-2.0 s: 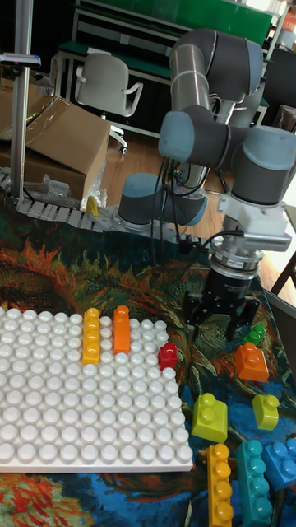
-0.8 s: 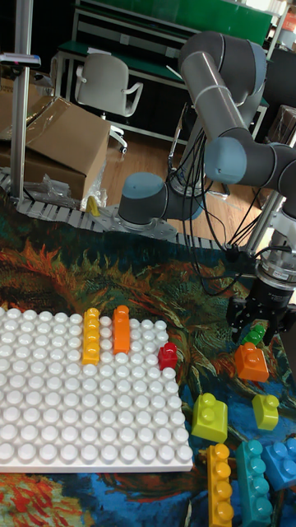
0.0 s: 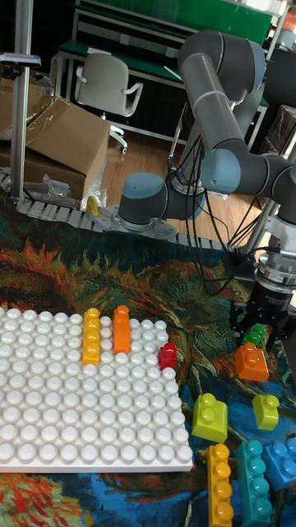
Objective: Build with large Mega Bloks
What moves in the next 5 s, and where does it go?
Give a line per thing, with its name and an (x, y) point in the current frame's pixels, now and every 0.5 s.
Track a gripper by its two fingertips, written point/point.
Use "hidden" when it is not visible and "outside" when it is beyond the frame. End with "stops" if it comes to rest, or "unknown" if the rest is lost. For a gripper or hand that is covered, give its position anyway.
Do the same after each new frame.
wide orange block: (252, 363) (252, 363) (252, 363) (252, 362) (255, 359) (253, 353) (243, 341) (234, 330) (214, 320) (178, 310) (143, 301)
black robot gripper: (239, 345)/(269, 350) (239, 346)/(267, 350) (240, 347)/(265, 351) (242, 348)/(264, 350) (245, 345)/(263, 347) (244, 339)/(258, 341) (234, 327)/(249, 329) (225, 316)/(240, 318) (204, 305)/(220, 307) (168, 296)/(184, 297) (132, 286)/(148, 287)

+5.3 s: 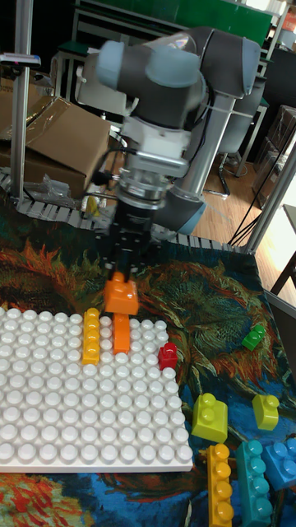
wide orange block: (121, 295) (103, 300) (81, 305) (71, 309) (65, 313) (60, 318) (56, 325) (52, 332) (50, 334) stops
black robot gripper: (110, 280)/(126, 282) (91, 285)/(108, 286) (68, 291)/(85, 292) (58, 295)/(76, 296) (51, 298)/(69, 299) (45, 303)/(63, 304) (41, 310)/(59, 312) (37, 318)/(55, 319) (36, 320)/(54, 322) stops

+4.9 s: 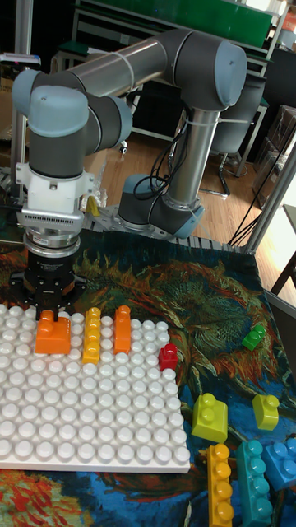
wide orange block: (53, 334) (52, 336) (51, 338) (50, 340) stops
black robot gripper: (38, 320)/(56, 321) (37, 322)/(55, 323) (36, 325)/(54, 326) (34, 327)/(52, 328) (32, 329)/(51, 330) (36, 327)/(49, 328) (39, 326)/(46, 326) (40, 324)/(45, 324) (40, 321)/(46, 321) (39, 319)/(46, 319) (49, 319)/(58, 319)

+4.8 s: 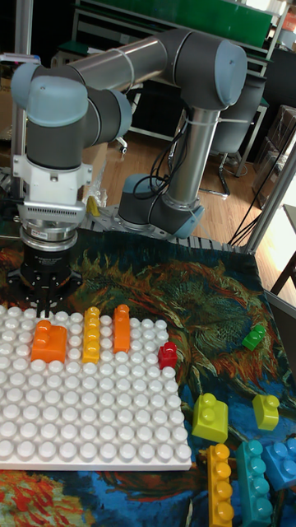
black robot gripper: (39, 317)/(47, 317) (64, 322)/(76, 323) (90, 327)/(105, 328) (115, 332)/(135, 333) (129, 331)/(148, 332) (157, 330)/(176, 332) (186, 330)/(205, 332) (205, 327)/(224, 329) (223, 324)/(243, 326) (242, 321)/(262, 323) (248, 316)/(268, 318)

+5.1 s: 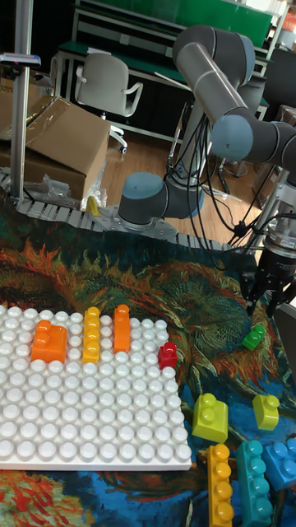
black robot gripper: (249, 315)/(270, 317) (257, 320)/(278, 321) (261, 318)/(282, 319) (258, 314)/(280, 315) (253, 313)/(277, 316) (249, 318)/(273, 321) (247, 323)/(271, 327) (246, 328)/(270, 334) (249, 332)/(272, 337) (251, 334)/(274, 339) (254, 337)/(273, 341)

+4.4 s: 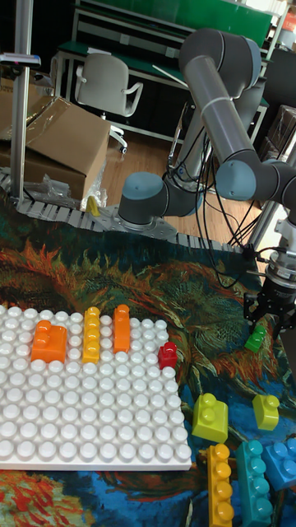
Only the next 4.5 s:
small green block: (255, 339) (258, 340) (260, 341) (260, 340) (254, 333) (249, 326) (240, 321) (214, 312) (188, 303) (155, 297)
black robot gripper: (251, 333)/(274, 339) (254, 336)/(273, 340) (256, 339)/(272, 342) (256, 338)/(270, 340) (252, 332)/(265, 333) (247, 325)/(261, 327) (239, 319)/(253, 321) (212, 311)/(226, 311) (185, 302)/(199, 302) (152, 297)/(167, 297)

